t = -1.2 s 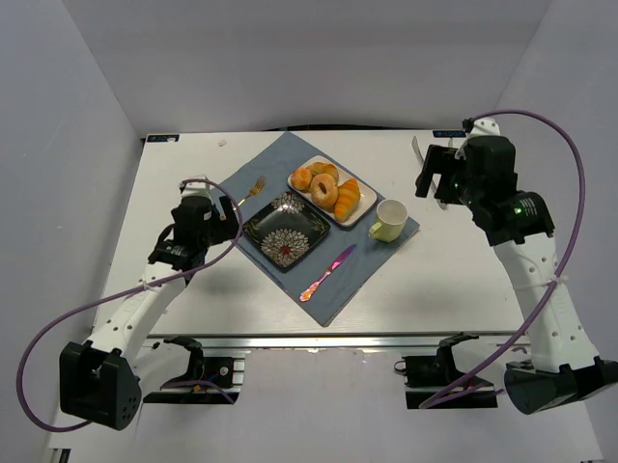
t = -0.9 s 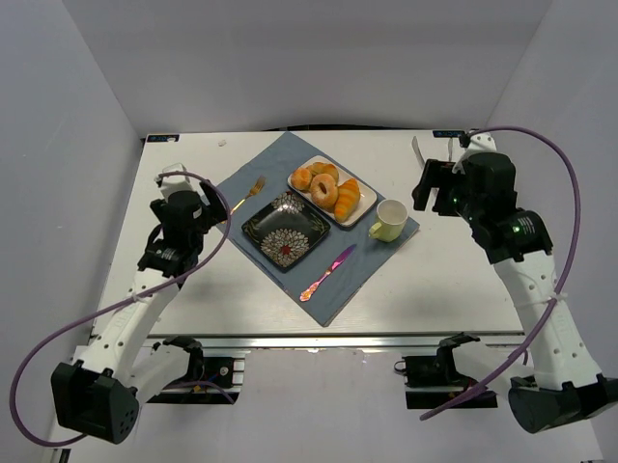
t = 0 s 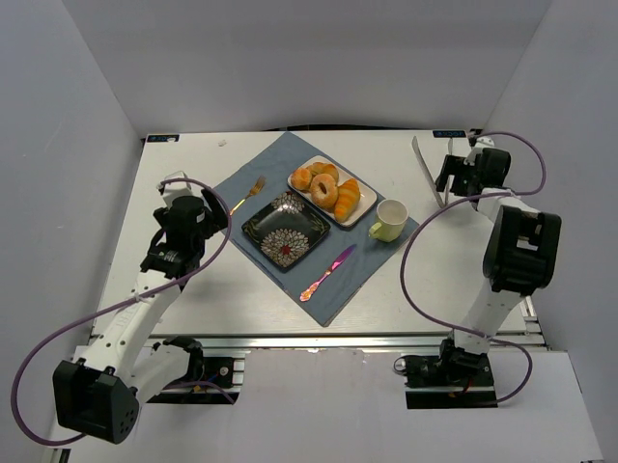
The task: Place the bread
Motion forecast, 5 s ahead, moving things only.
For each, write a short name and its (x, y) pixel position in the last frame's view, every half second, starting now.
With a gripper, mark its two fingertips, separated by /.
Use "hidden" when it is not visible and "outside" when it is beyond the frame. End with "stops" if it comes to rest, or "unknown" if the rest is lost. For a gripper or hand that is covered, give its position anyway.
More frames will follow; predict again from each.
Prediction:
metal tongs: (436, 172) (436, 172) (436, 172) (436, 172) (436, 172) (436, 172) (439, 167) (444, 156) (450, 133) (367, 161) (363, 178)
robot's left gripper: (186, 222)/(218, 209) (187, 223)/(219, 209) (188, 223)/(219, 208) (188, 224)/(219, 209) (187, 224)/(218, 209) (185, 225)/(216, 210) (184, 223)/(216, 208) (186, 211)/(218, 196) (191, 197)/(223, 183) (194, 192)/(226, 179) (184, 197)/(217, 183)
robot's right gripper: (436, 181)/(462, 184) (433, 169)/(458, 170) (433, 168)/(458, 170) (427, 175)/(452, 177) (427, 177)/(452, 178) (426, 178)/(449, 178) (428, 178)/(446, 178) (438, 160)/(458, 162) (444, 134)/(466, 138) (363, 170)/(383, 167) (353, 185)/(372, 180)

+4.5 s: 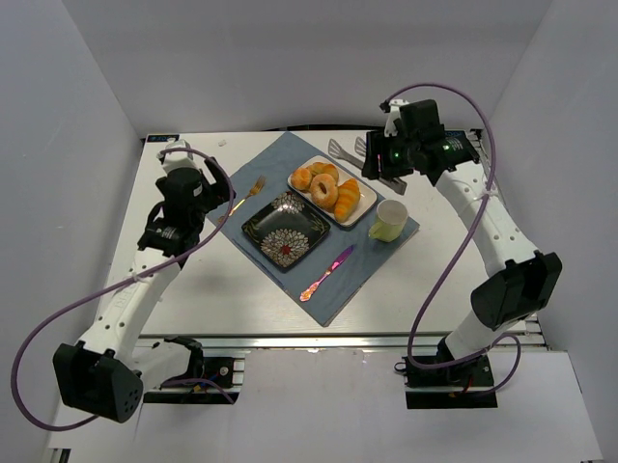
metal tongs: (367, 165) (362, 180) (358, 194) (358, 190) (337, 210) (325, 224) (322, 227) (324, 209) (404, 147) (438, 152) (441, 172)
ring-shaped bagel: (324, 190) (324, 190) (324, 190) (323, 182) (297, 208) (286, 226) (286, 231) stops
robot's left gripper: (193, 191)/(226, 178) (183, 197)/(217, 183) (175, 205)/(209, 189) (171, 210)/(205, 194) (174, 206)/(207, 190) (174, 204)/(208, 189) (174, 204)/(208, 189) (174, 204)/(208, 189) (176, 203)/(209, 188) (180, 208)/(214, 194) (180, 215)/(213, 199)
robot's right gripper: (362, 173)/(382, 170) (353, 187)/(372, 182) (351, 206)/(365, 202) (355, 201)/(363, 199) (336, 212)/(343, 209) (323, 235)/(330, 233) (320, 235)/(334, 230) (320, 219)/(335, 214) (395, 139)/(414, 138) (434, 153)/(452, 155) (428, 179)/(453, 182)

